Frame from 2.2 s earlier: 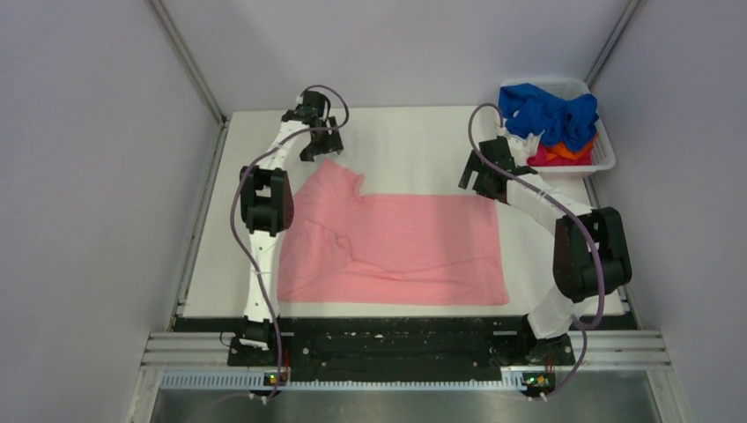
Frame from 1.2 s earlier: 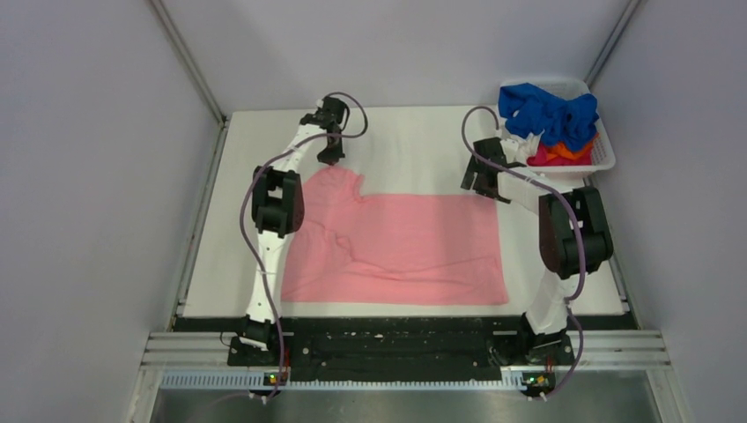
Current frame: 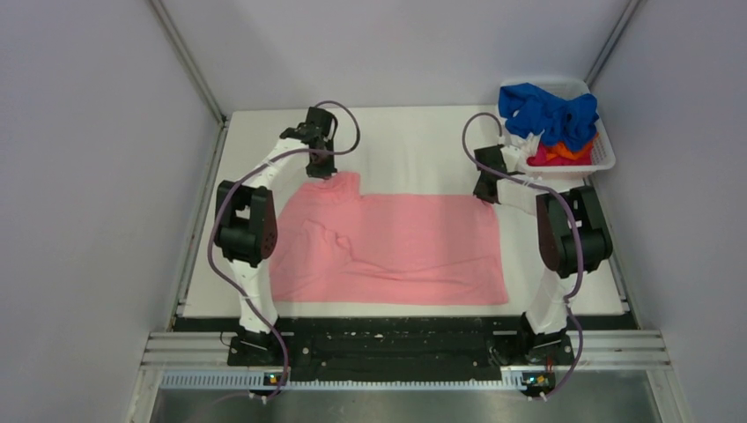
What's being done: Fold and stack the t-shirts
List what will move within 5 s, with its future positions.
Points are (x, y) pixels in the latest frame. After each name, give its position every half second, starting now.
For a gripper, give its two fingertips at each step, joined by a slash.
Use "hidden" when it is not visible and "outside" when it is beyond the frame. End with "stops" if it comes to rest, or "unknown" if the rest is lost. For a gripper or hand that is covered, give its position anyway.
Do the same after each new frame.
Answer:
pink t-shirt: (383, 244) (383, 247) (386, 253) (385, 260) stops
robot's left gripper: (327, 178)/(327, 178) (321, 191)/(321, 191) (304, 213)/(304, 213) (292, 236)/(292, 236) (292, 265)/(293, 264) (292, 262)/(320, 245) (322, 246)/(350, 234) (348, 279)/(375, 277) (333, 262)/(363, 258) (333, 276)/(363, 271) (280, 267)/(305, 250)
robot's right gripper: (487, 194)/(488, 195) (484, 195)/(484, 195) (495, 205)/(495, 205) (500, 212)/(501, 212) (505, 230)/(506, 230) (497, 228)/(529, 246) (485, 222)/(517, 237) (485, 219)/(517, 234) (476, 222)/(509, 235) (468, 226)/(500, 236) (469, 230)/(501, 241)

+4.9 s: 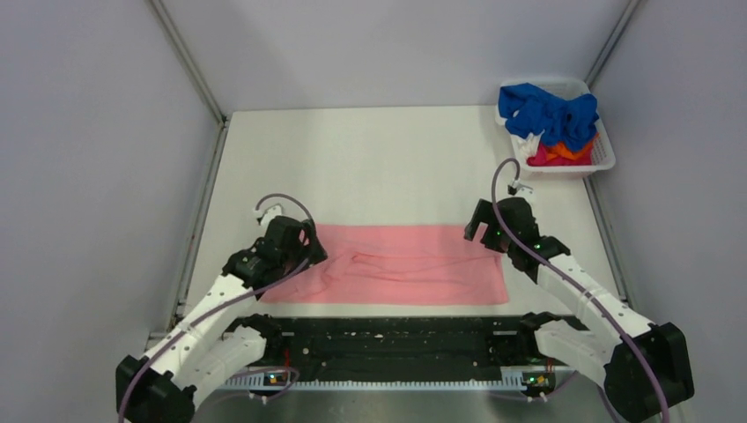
pink t-shirt: (384, 264) (384, 264) (383, 263) (381, 261) (378, 260) (373, 258) (376, 254) (401, 224) (407, 211) stops
robot's left gripper: (294, 267)/(323, 252) (281, 256)/(293, 247) (284, 233)/(286, 231) (286, 227)/(286, 227) (275, 214)/(275, 214) (259, 220)/(283, 198) (318, 252)/(341, 233) (378, 160)/(396, 142) (386, 143)/(402, 124) (368, 165)/(396, 154) (363, 298)/(386, 296)
robot's right gripper: (467, 228)/(499, 239) (469, 232)/(501, 244) (470, 234)/(502, 245) (472, 236)/(504, 247) (473, 238)/(506, 249) (459, 234)/(491, 242) (420, 235)/(450, 238) (411, 266)/(439, 262) (408, 267)/(436, 262) (434, 259)/(466, 262) (449, 280)/(473, 285)

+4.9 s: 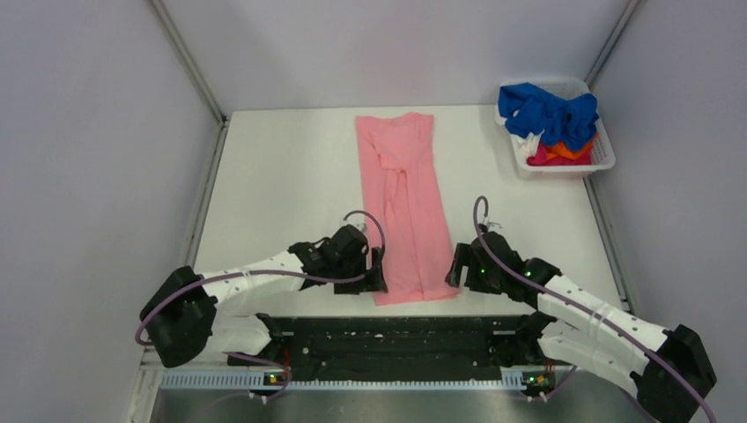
pink t-shirt: (406, 210) (406, 210) (406, 215) (403, 197) (402, 187) (403, 181) stops
robot's left gripper: (360, 291)/(386, 289) (375, 303)/(388, 302) (377, 309)/(377, 309) (392, 255)/(392, 255) (377, 197)/(377, 197) (370, 185)/(371, 185) (351, 181)/(378, 171) (344, 241)/(371, 230) (345, 240)/(372, 228) (361, 240)/(374, 233) (370, 231)/(370, 231)
robot's right gripper: (448, 278)/(474, 283) (448, 286)/(463, 289) (447, 300)/(447, 300) (441, 266)/(441, 266) (443, 196)/(443, 196) (432, 182)/(433, 182) (430, 166)/(455, 176) (399, 194)/(423, 196) (388, 161)/(413, 164) (435, 208)/(462, 218) (436, 231)/(442, 234)

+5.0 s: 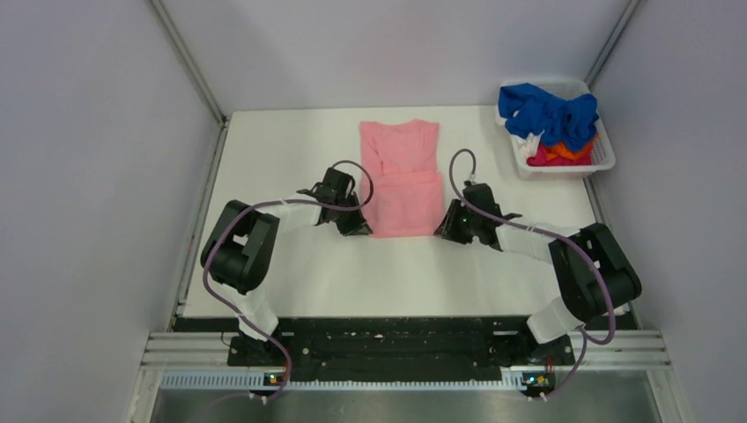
pink t-shirt: (400, 179) (393, 197) (387, 213) (384, 224) (383, 221) (380, 199) (380, 191) (379, 183) (378, 181) (373, 180) (331, 169)
robot's left gripper: (370, 231)/(370, 231) (362, 256)/(362, 256) (356, 268)/(356, 268) (351, 281)/(351, 281) (349, 279)/(349, 279) (345, 205)/(345, 205) (337, 164)/(337, 164) (338, 154)/(352, 147) (333, 174)/(356, 162) (350, 176)/(350, 176) (296, 161)/(296, 161)
robot's right gripper: (435, 233)/(441, 235) (431, 255)/(431, 255) (431, 273)/(431, 273) (424, 282)/(436, 283) (428, 282)/(428, 282) (416, 215)/(417, 215) (418, 171)/(419, 171) (415, 155)/(425, 158) (410, 158)/(435, 163) (420, 171)/(446, 177) (443, 169)/(473, 174)

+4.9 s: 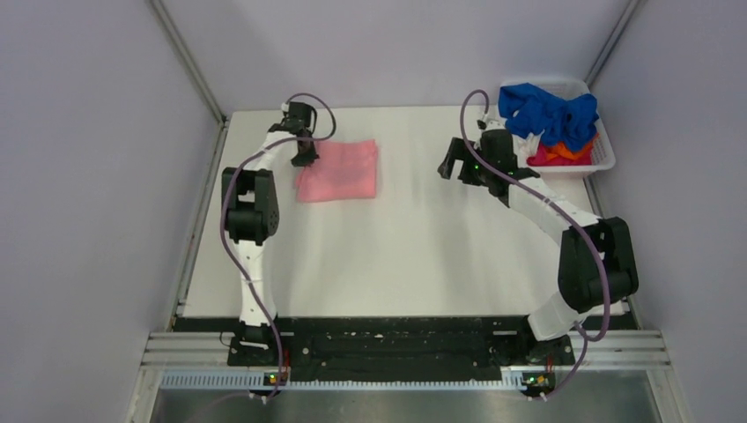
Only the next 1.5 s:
pink t-shirt: (338, 172) (274, 149) stops
robot's left gripper: (306, 164)/(306, 164) (245, 137)/(245, 137) (223, 130)/(250, 122) (282, 171)/(311, 157)
robot's right gripper: (440, 169)/(469, 174) (456, 167)/(488, 173) (462, 170)/(495, 178) (473, 195)/(503, 208)

